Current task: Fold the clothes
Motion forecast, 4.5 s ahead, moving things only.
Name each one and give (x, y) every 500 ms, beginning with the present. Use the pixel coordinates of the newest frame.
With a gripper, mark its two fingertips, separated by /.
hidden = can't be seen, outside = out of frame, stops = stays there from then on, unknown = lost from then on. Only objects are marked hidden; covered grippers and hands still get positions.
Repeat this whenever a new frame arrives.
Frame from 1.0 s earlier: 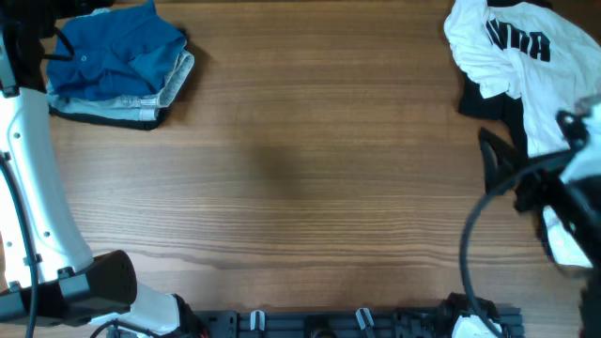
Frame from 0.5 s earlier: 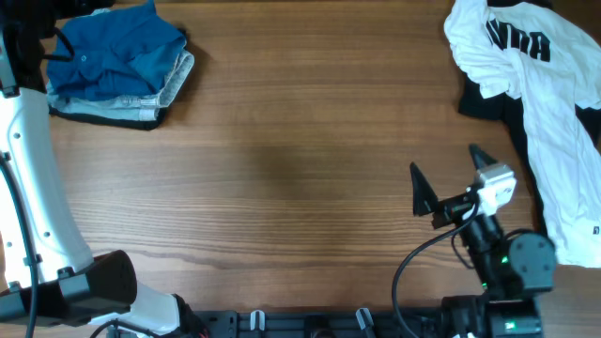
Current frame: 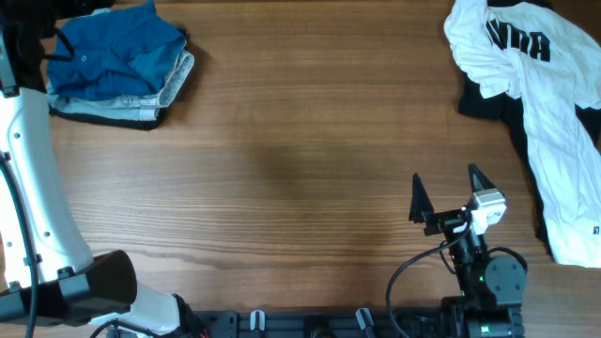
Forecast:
robot's left gripper: outside outside outside (63, 2)/outside (126, 133)/(182, 134) (145, 170)/(198, 171) (151, 179)/(201, 179) stops

